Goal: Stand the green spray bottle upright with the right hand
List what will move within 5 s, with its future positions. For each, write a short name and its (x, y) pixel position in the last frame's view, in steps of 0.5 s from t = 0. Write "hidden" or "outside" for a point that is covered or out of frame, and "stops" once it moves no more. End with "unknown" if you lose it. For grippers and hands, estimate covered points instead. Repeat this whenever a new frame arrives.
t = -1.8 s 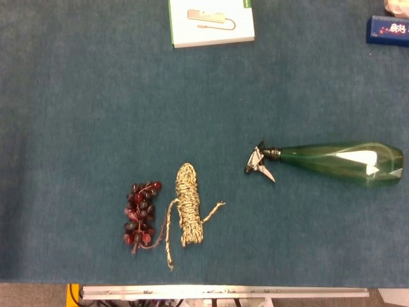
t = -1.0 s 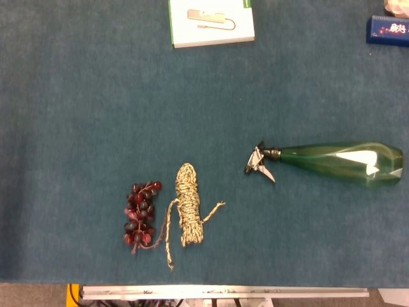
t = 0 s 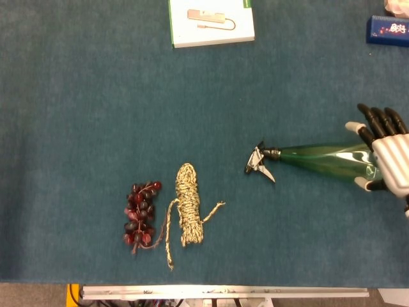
green spray bottle: (334, 162) (334, 162) (336, 160) (338, 159) (338, 159) (338, 159) (338, 159) (338, 162) (334, 161) (323, 155) (312, 142)

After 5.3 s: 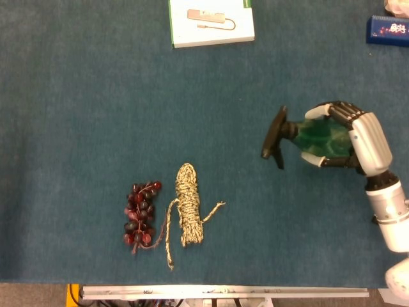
green spray bottle: (315, 138) (331, 133) (339, 131) (348, 129) (355, 130) (359, 132) (361, 134) stops

